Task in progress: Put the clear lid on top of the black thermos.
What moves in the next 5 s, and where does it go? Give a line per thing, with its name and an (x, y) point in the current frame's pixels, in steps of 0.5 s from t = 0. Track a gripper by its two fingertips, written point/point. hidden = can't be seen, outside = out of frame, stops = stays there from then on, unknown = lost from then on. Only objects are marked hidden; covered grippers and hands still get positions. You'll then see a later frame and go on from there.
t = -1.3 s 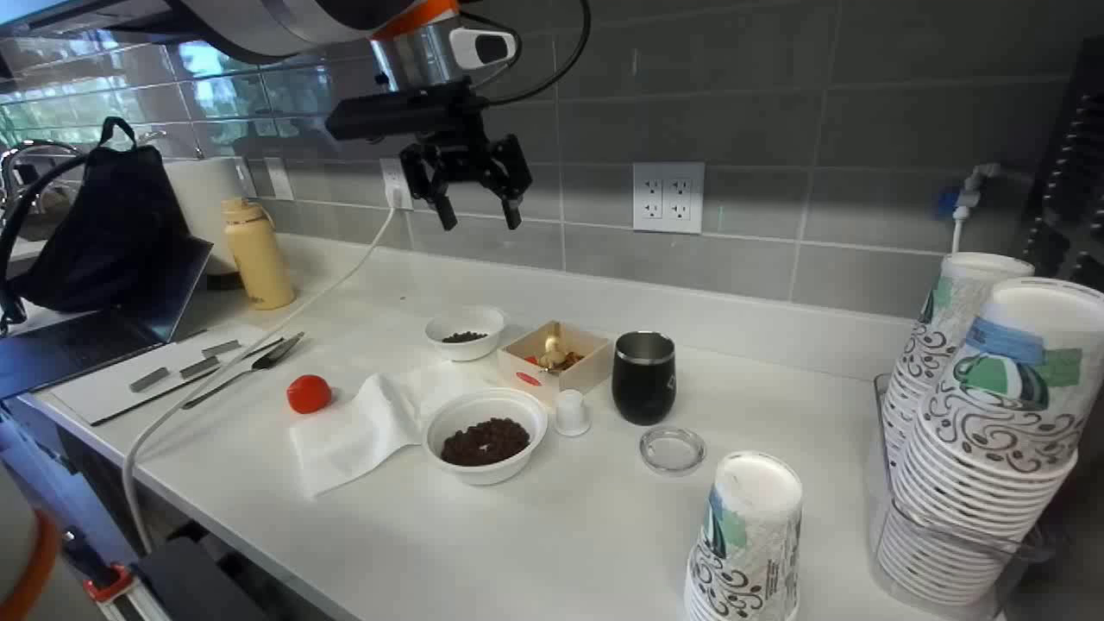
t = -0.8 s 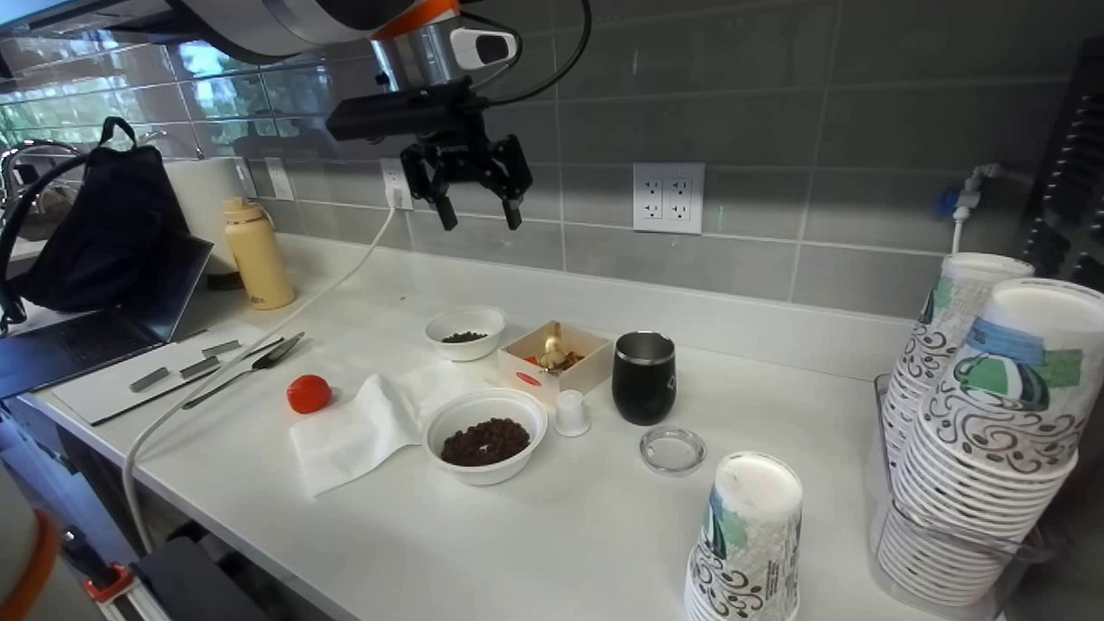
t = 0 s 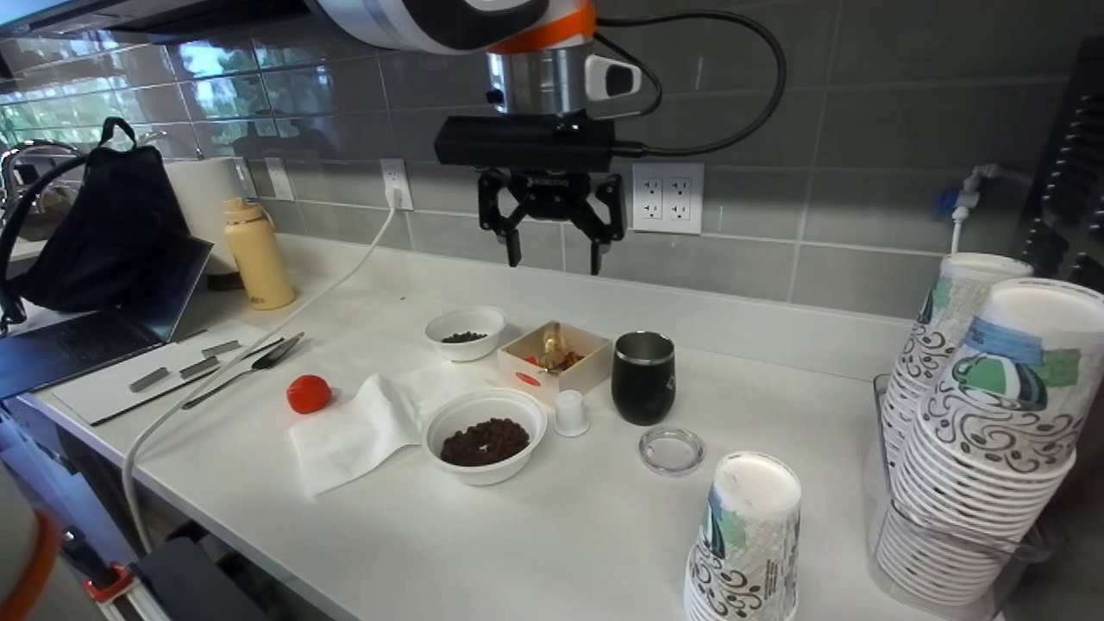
clear plastic lid: (671, 450) (671, 450) (671, 450) (671, 450) (671, 450) (671, 453) (676, 481) (697, 503) (719, 504) (726, 502) (727, 496)
gripper: (592, 270)/(518, 264) (645, 320)/(565, 312) (679, 378)/(599, 370) (704, 418)/(627, 409) (701, 448)/(628, 438) (701, 461)/(630, 452) (708, 446)/(638, 439) (710, 450)/(639, 446) (731, 474)/(656, 473) (757, 491)/(676, 493) (761, 494)/(681, 498)

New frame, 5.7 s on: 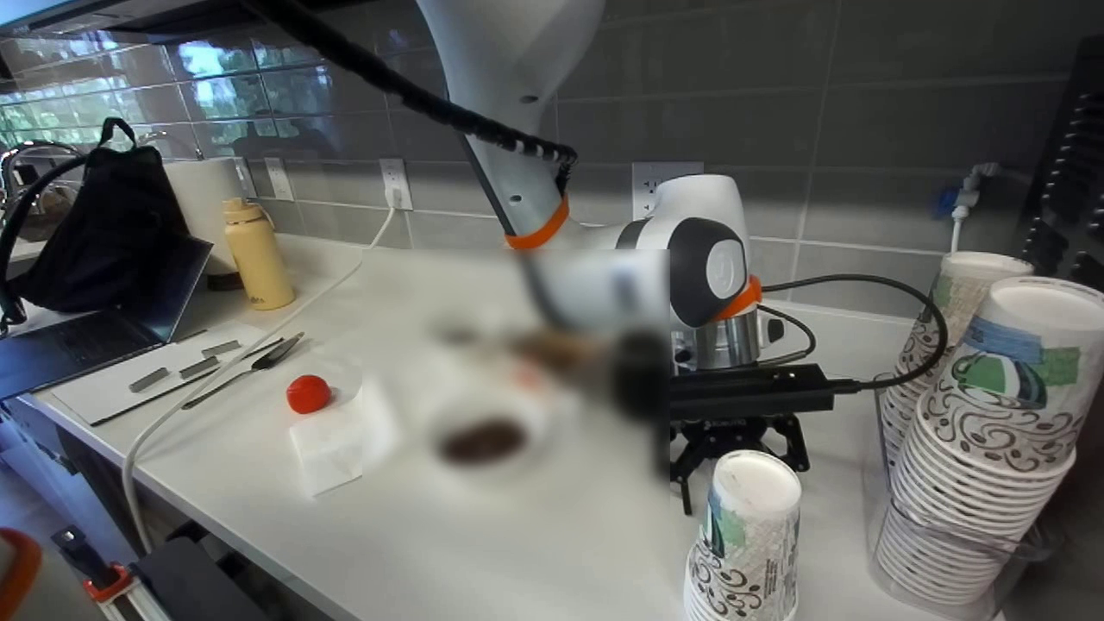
clear plastic lid: hidden hidden hidden hidden hidden hidden (759, 426) (718, 373) (671, 312) (648, 319) (647, 324)
gripper: (774, 505)/(691, 509) (781, 492)/(699, 498) (784, 483)/(703, 490) (787, 484)/(705, 491) (782, 496)/(705, 502) (786, 491)/(714, 498) (796, 445)/(724, 455) (768, 351)/(701, 366) (704, 318)/(641, 328) (682, 322)/(620, 329) (680, 326)/(620, 333)

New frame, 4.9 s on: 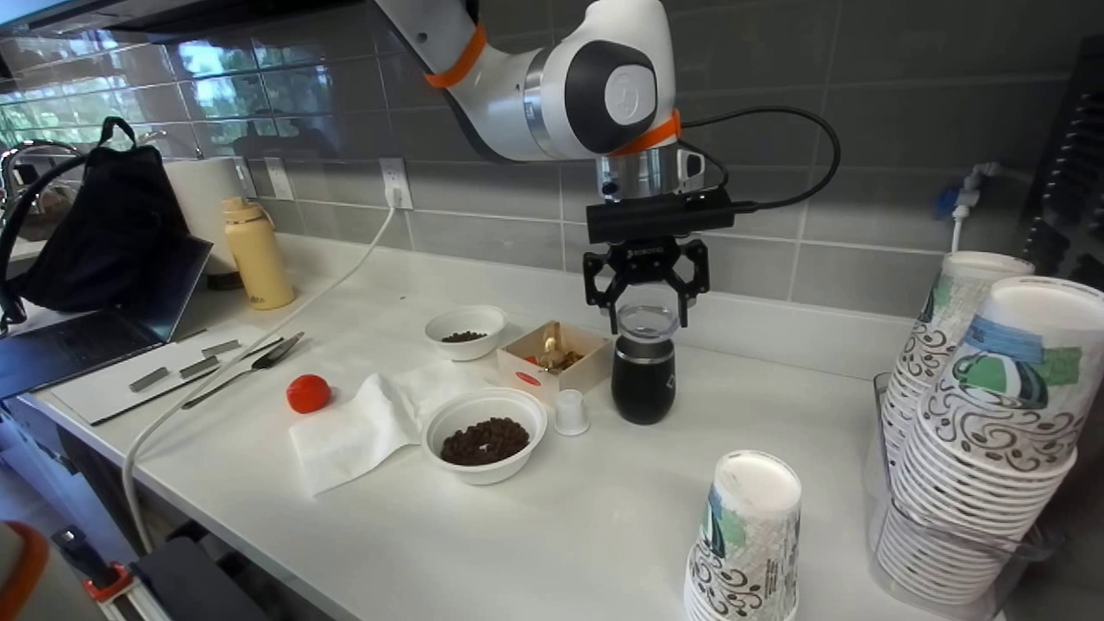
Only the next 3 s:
gripper: (680, 325)/(619, 333) (684, 333)/(625, 340) (680, 338)/(622, 344) (677, 343)/(619, 349) (677, 333)/(613, 340) (666, 301)/(600, 311) (622, 322)/(549, 320)

